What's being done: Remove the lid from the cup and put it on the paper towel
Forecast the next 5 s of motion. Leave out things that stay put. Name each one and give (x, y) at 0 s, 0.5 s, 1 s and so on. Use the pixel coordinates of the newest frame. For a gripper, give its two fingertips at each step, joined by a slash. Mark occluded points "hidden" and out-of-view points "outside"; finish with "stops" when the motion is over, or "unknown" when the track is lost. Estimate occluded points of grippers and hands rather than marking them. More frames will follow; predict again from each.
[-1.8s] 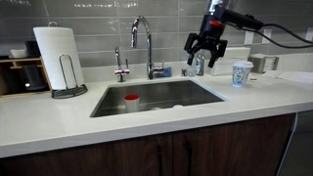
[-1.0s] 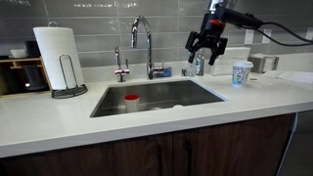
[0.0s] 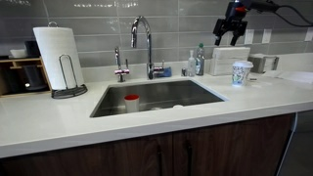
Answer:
gripper: (232, 46)/(218, 46) (250, 41)/(236, 42) (251, 41)/(237, 41) (250, 41)/(237, 41) (256, 44)/(242, 45) (259, 51)/(246, 51) (256, 55)/(244, 56) (253, 58)/(242, 59) (251, 60)/(241, 61) (250, 61)/(240, 63) (250, 62)/(240, 64)

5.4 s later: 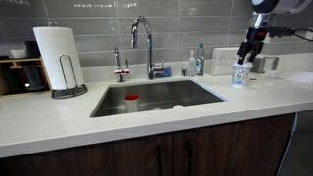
white plastic cup lid: (243, 65) (243, 64) (243, 63) (252, 53) (261, 43) (269, 49) (277, 57) (273, 67) (264, 70) (255, 72) (247, 74)
gripper: (250, 63)/(240, 64) (248, 63)/(240, 65) (248, 62)/(239, 63) (254, 51)/(243, 53) (268, 41)/(255, 43) (283, 47)/(268, 49) (287, 56)/(272, 57) (282, 66)/(267, 66) (268, 71)/(255, 72) (258, 74)/(246, 74) (254, 73)/(242, 73)

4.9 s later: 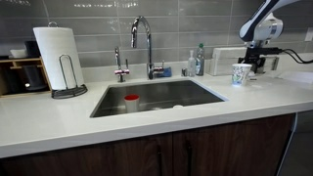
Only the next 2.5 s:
gripper: (254, 73)/(242, 73) (255, 73)/(243, 74) (256, 73)/(242, 73) (270, 60)/(256, 62) (274, 55)/(264, 58) (285, 34)/(275, 38)

